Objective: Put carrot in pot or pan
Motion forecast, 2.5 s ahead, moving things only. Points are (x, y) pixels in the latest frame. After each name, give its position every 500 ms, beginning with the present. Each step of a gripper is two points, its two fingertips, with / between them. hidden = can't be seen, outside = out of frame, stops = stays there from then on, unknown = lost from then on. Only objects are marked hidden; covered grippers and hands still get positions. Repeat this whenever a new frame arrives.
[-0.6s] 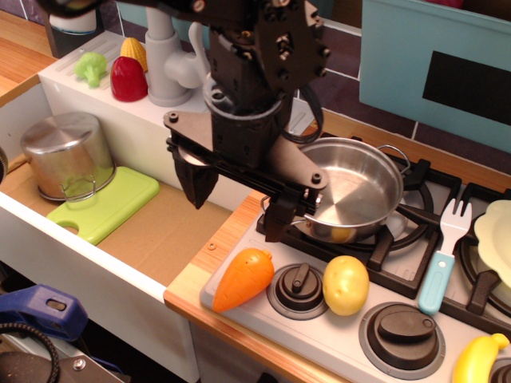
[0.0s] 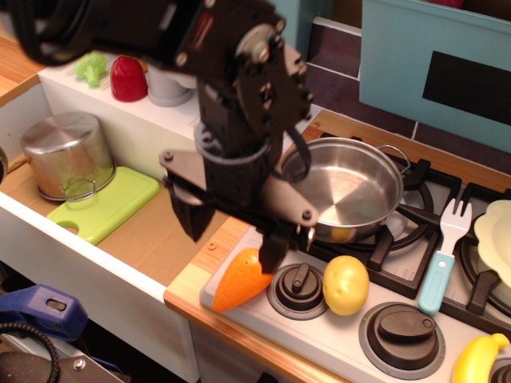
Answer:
orange toy carrot: (244, 278) (244, 278) (244, 278) (249, 267) (262, 185) (307, 130)
black robot gripper: (196, 241)/(267, 274) (198, 273)/(266, 303) (212, 292)/(277, 321) (224, 288)/(267, 305) (233, 205)/(279, 226) (276, 148)/(319, 172)

